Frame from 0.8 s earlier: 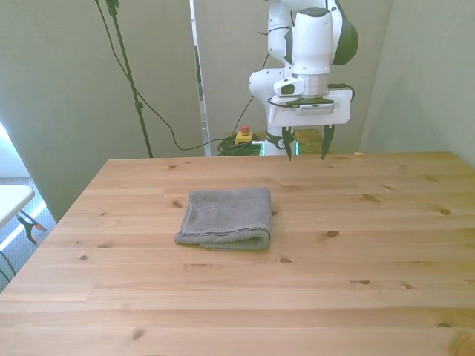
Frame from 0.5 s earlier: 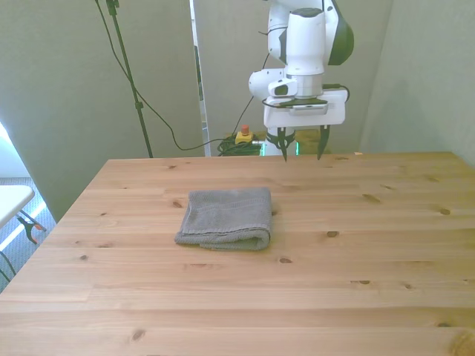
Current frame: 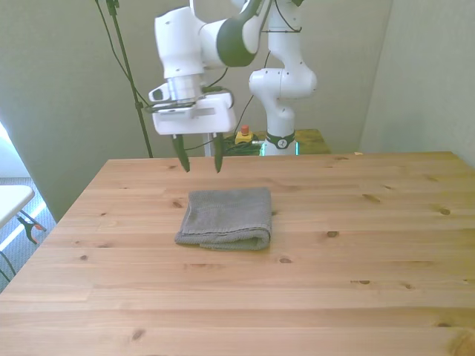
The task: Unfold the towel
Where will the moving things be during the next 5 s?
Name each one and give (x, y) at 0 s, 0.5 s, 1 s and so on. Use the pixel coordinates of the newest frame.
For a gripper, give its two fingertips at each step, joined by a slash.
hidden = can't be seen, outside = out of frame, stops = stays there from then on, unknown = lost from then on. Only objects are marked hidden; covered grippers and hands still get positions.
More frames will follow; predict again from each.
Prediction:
gray towel: (227, 219) (227, 219) (227, 219) (227, 219) (227, 219) (232, 218) (237, 217) (241, 217) (259, 217) (285, 215) (292, 217)
gripper: (186, 171)/(213, 172) (182, 190)/(208, 189) (192, 193)/(216, 188) (187, 200)/(210, 195) (187, 201)/(210, 196) (187, 202)/(210, 197) (193, 199)/(200, 197) (240, 172)/(240, 171) (309, 167)/(309, 167) (342, 165)/(343, 165) (343, 166)/(345, 162)

